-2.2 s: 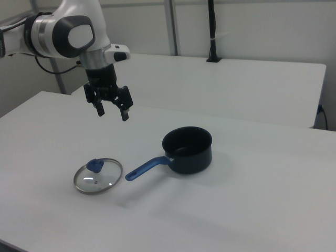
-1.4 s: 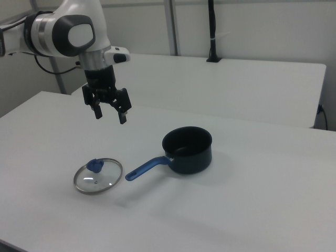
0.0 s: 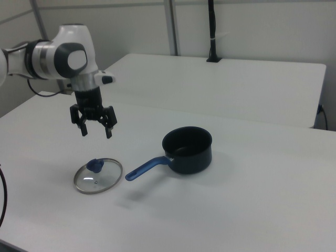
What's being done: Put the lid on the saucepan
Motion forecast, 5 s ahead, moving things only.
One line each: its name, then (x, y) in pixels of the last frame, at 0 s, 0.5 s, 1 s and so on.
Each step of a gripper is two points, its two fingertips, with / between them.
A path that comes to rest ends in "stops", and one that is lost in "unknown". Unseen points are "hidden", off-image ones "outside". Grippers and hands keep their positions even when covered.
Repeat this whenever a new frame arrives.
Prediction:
glass lid with blue knob: (98, 176) (98, 176) (98, 176) (97, 176) (97, 176) (94, 168) (92, 159) (95, 152) (122, 149) (148, 145) (167, 143)
gripper: (109, 137)/(87, 135) (103, 154)/(80, 153) (103, 163)/(80, 163) (105, 166)/(83, 165) (104, 168)/(88, 167) (104, 168)/(89, 167) (102, 158)/(87, 158) (99, 143)/(83, 143) (122, 129)/(107, 128) (154, 133)/(140, 130) (178, 139)/(164, 134)

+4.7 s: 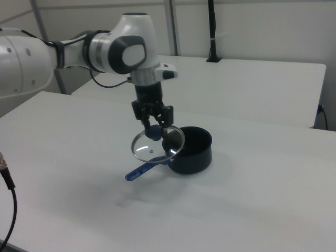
glass lid with blue knob: (158, 144) (173, 142) (182, 139) (186, 135) (187, 135) (186, 136) (185, 137) (185, 137) (184, 137) (184, 138) (184, 139)
gripper: (165, 137)/(151, 133) (183, 136)/(170, 131) (188, 134)/(176, 127) (190, 132)/(179, 125) (192, 133)/(182, 125) (189, 134)/(179, 126) (189, 133)/(179, 126) (190, 133)/(181, 125) (189, 133)/(180, 125) (190, 135)/(180, 127) (190, 137)/(180, 129)

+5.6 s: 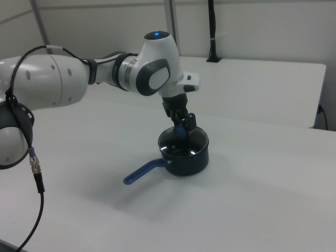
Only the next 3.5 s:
gripper: (191, 136)/(180, 129) (191, 136)/(179, 130) (192, 136)/(180, 130) (193, 137)/(179, 131) (194, 140)/(176, 132) (179, 133)/(161, 125) (141, 121)/(121, 113) (131, 120)/(109, 114)

